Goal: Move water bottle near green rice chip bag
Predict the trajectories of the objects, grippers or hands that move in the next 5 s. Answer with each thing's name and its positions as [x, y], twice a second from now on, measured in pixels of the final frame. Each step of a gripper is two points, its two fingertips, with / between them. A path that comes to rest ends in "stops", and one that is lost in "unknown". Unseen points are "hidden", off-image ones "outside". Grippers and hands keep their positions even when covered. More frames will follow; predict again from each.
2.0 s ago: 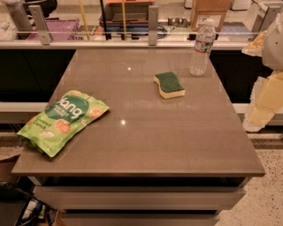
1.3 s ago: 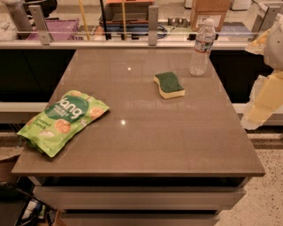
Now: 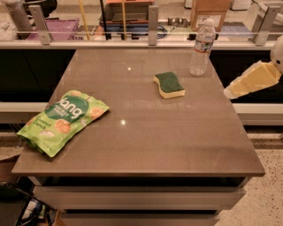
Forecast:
robot gripper with yellow fingers: [227, 93]/[253, 68] [229, 77]/[251, 59] [228, 71]/[250, 55] [224, 64]/[245, 50] [210, 49]/[231, 39] [202, 36]/[221, 27] [194, 30]/[213, 23] [188, 31]/[206, 24] [187, 31]/[205, 24] [188, 35]/[207, 27] [191, 36]/[210, 29]

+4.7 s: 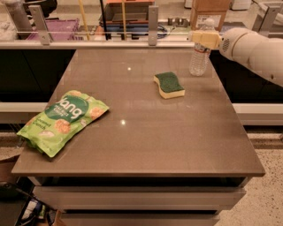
clear plastic water bottle: [203, 48] [203, 48] [204, 47] [204, 47] [202, 47] [202, 45] [205, 41] [212, 27] [214, 16] [210, 9] [203, 12]
robot gripper with yellow fingers: [189, 36]/[208, 28] [191, 37]/[211, 29] [196, 36]/[213, 30] [199, 34]/[213, 30] [198, 34]/[211, 30] [198, 33]/[212, 28] [200, 28]/[214, 23] [207, 12]/[222, 8] [208, 0]/[223, 0] [203, 0]/[219, 0] [196, 0]/[212, 0]

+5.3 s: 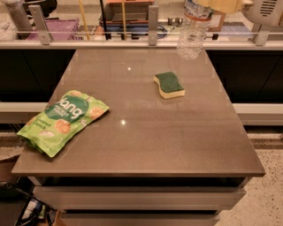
clear plastic water bottle: [197, 16] [185, 25] [172, 34] [160, 48] [149, 60] [138, 68] [128, 76] [125, 87] [122, 99] [121, 107] [120, 109]
robot gripper with yellow fingers: [191, 0]/[207, 0] [179, 6]/[195, 1] [164, 17]/[183, 2] [150, 35]/[169, 19] [138, 52]/[157, 35] [126, 60]/[145, 44] [115, 67]/[134, 52] [112, 77]/[132, 62] [109, 90]/[130, 75] [108, 100]/[129, 83] [105, 102]/[127, 85]

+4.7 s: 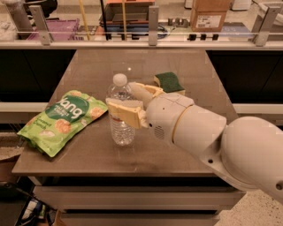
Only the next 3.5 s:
robot gripper with yellow fingers: [107, 103]/[129, 86] [105, 101]/[126, 84] [102, 100]/[123, 83] [101, 98]/[122, 82] [105, 99]/[126, 83] [104, 100]/[125, 83] [103, 99]/[126, 82] [103, 98]/[127, 80]

